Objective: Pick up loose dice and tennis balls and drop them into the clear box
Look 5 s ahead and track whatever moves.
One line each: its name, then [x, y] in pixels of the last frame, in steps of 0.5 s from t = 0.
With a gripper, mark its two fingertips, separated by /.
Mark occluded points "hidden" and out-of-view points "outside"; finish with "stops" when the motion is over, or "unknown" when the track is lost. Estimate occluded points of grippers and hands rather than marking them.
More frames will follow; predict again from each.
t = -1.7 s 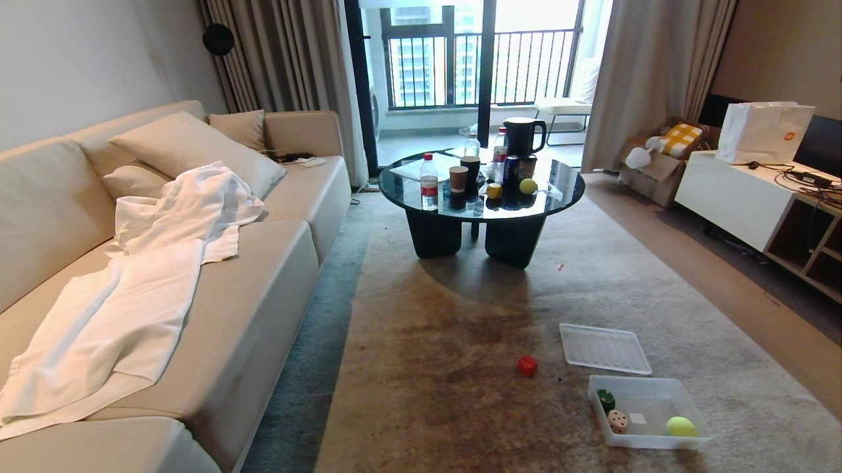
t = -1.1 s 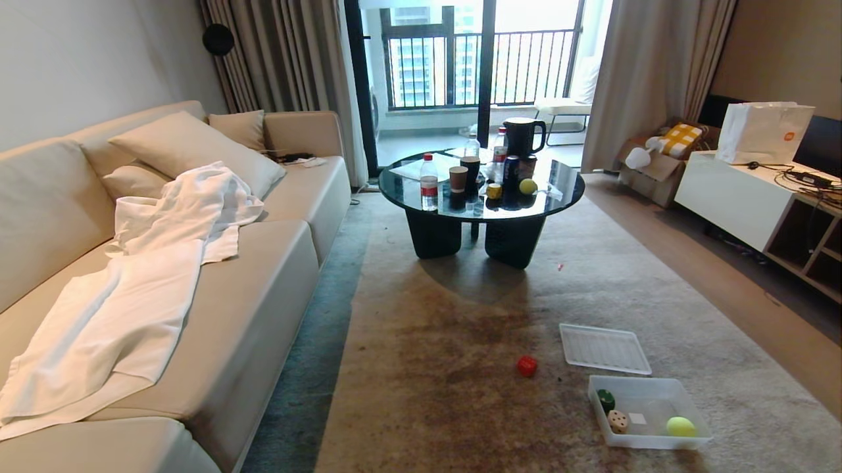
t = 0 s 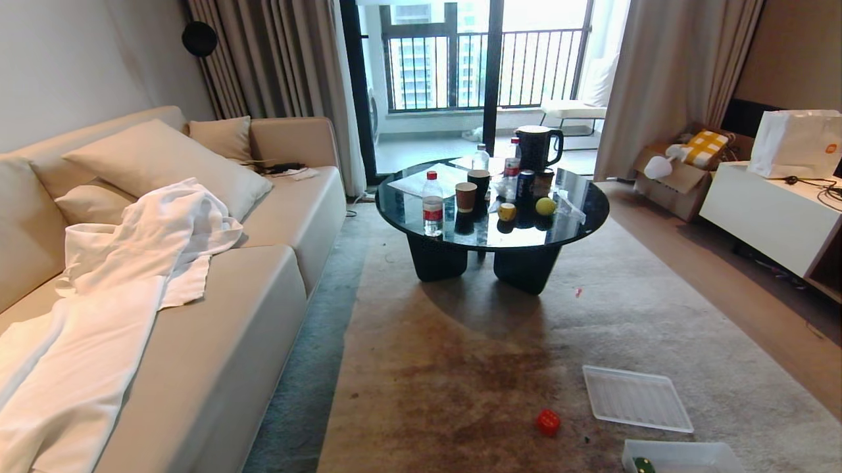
red die: [547, 422] [550, 419] [552, 410] [553, 392] [554, 373] [556, 355] [560, 337] [565, 321] [572, 305] [578, 292] [580, 289]

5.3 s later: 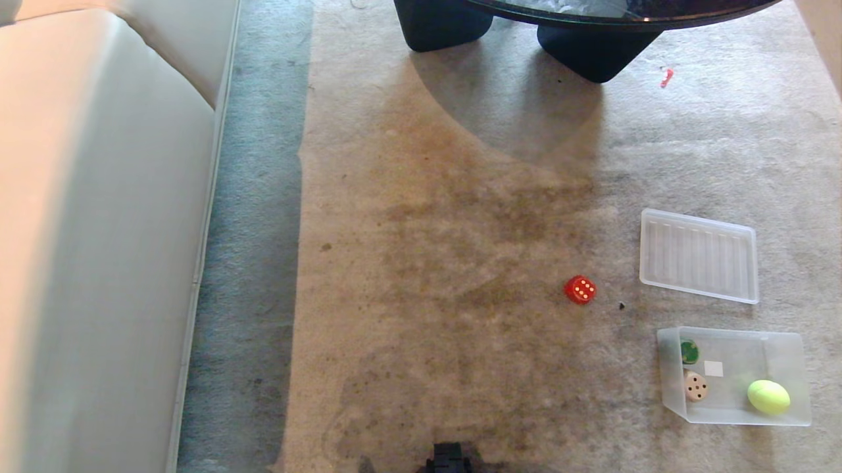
robot's right gripper: outside [823, 394]/[825, 394] [695, 295]/[697, 295] [605, 282]/[606, 282] [589, 307]/[613, 295] [591, 310]/[628, 290] [574, 306]/[613, 285] [564, 303]/[604, 281] [560, 301]/[599, 279] [568, 295]/[588, 283] [580, 297]/[601, 285]

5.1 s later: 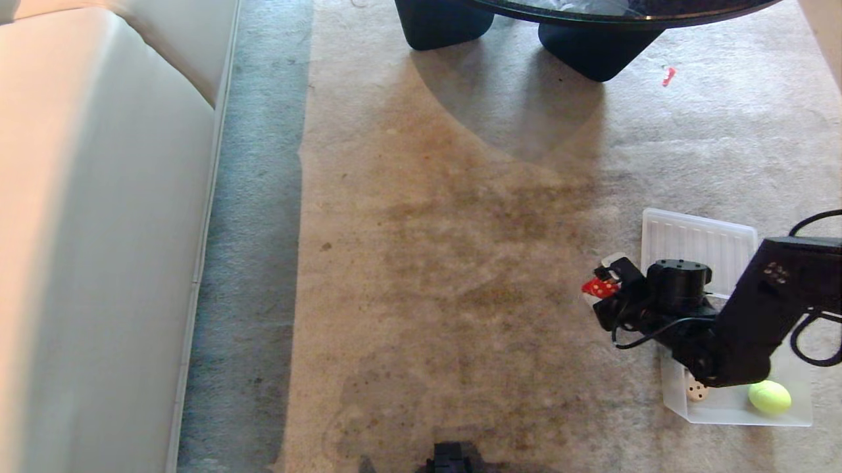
red die: [601, 289] [694, 321] [794, 408] [825, 443] [831, 458] [837, 472] stops
robot's right gripper: [591, 294]/[613, 282] [677, 318]/[712, 310] [779, 397]/[825, 393] outside outside outside outside outside stops

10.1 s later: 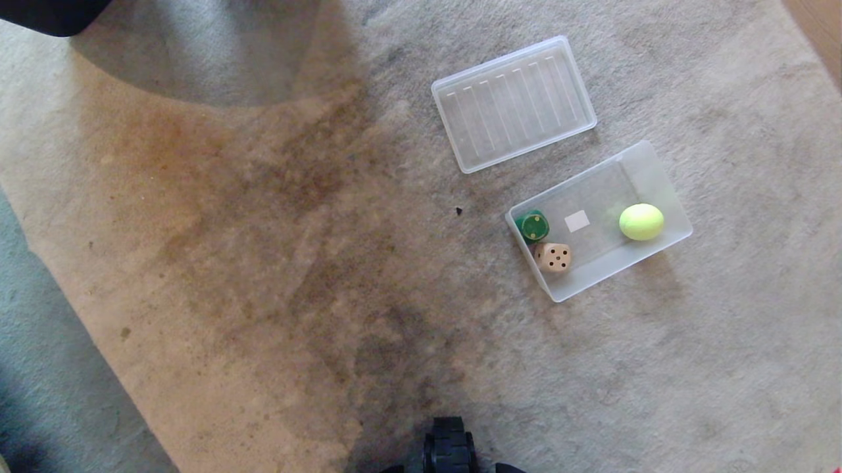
red die: [839, 470] [812, 378] [727, 283] [648, 217] [596, 215] [566, 219] stops
robot's right gripper: outside [807, 376]/outside [699, 254]/[733, 261] [627, 205]/[654, 211] [602, 209]/[639, 214] [613, 226]/[660, 232] [664, 260]/[668, 260] [821, 385]/[823, 385] outside stops

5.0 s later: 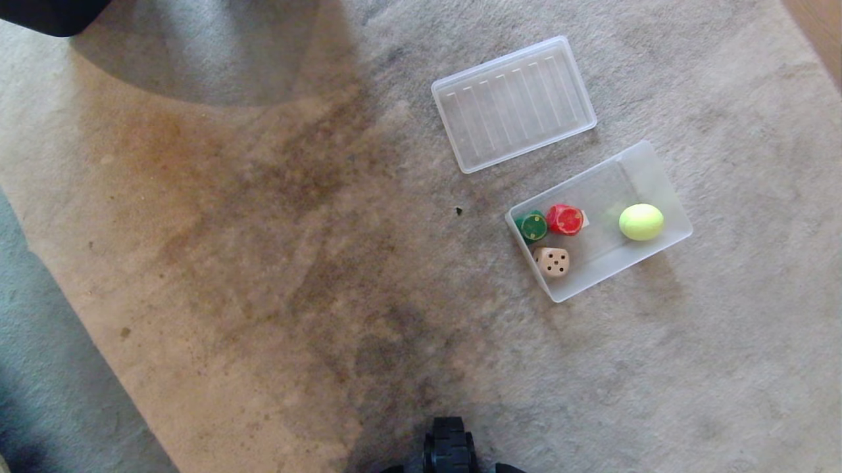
red die: [566, 219] [560, 226] [549, 243] [539, 259] [532, 276] [527, 294] [523, 311] [519, 330] [517, 349] [515, 368] [514, 380]

